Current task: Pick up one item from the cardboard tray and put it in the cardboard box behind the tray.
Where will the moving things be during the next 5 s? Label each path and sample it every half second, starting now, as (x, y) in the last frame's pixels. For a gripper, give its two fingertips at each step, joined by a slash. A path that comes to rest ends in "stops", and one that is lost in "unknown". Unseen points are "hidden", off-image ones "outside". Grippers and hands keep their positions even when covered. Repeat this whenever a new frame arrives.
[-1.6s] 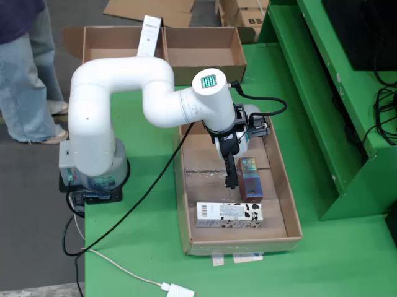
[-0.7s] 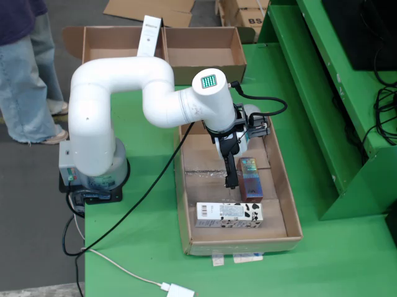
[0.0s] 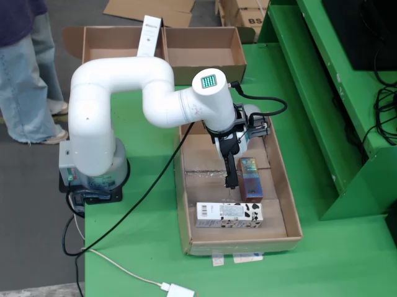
black two-finger gripper: (231, 186)/(227, 151) (231, 186)/(227, 151) (231, 186)/(227, 151) (232, 186)/(228, 151) (236, 193)/(232, 158) (239, 203)/(235, 167) (242, 211)/(237, 174) (243, 215)/(239, 178) (241, 216)/(237, 180) (237, 220)/(235, 184) (232, 228)/(231, 191)

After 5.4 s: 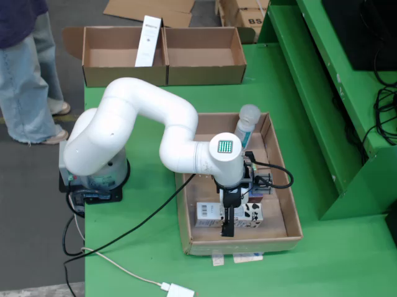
black two-finger gripper: (228, 235)/(228, 197) (229, 235)/(229, 198) (231, 235)/(230, 198) (230, 236)/(230, 199) (230, 237)/(230, 200) (230, 238)/(230, 201) (230, 235)/(230, 202) (230, 232)/(230, 204) (230, 226)/(230, 206) stops

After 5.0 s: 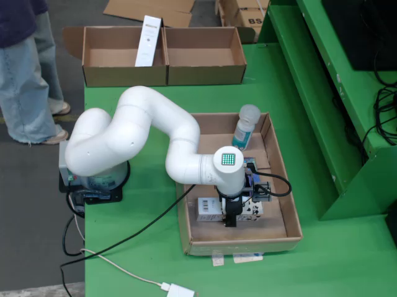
white cow-print carton: (230, 209) (227, 203) (229, 195) (236, 188) (245, 176) (249, 165) (248, 161) (247, 156) (243, 144) (232, 132) (215, 128)
black two-finger gripper: (230, 225)/(230, 206) (228, 218)/(227, 199) (228, 211)/(228, 192) (236, 204)/(234, 185) (244, 192)/(242, 173) (249, 182)/(246, 162) (247, 177)/(244, 158) (247, 173)/(244, 154) (245, 159)/(241, 141) (238, 145)/(231, 127) (222, 141)/(215, 124)

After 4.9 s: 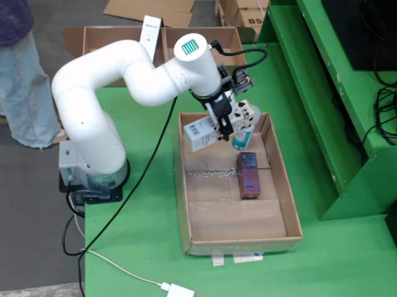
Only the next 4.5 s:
white cow-print carton: (219, 126) (197, 138) (205, 125) (195, 99) (185, 74) (162, 45) (132, 20) (120, 14) (112, 11) (104, 9)
black two-finger gripper: (226, 138)/(219, 121) (203, 151)/(197, 134) (213, 137)/(205, 121) (203, 110)/(194, 96) (194, 83)/(183, 71) (173, 52)/(160, 43) (145, 23)/(129, 17) (132, 14)/(115, 11) (124, 11)/(106, 9) (115, 7)/(96, 7)

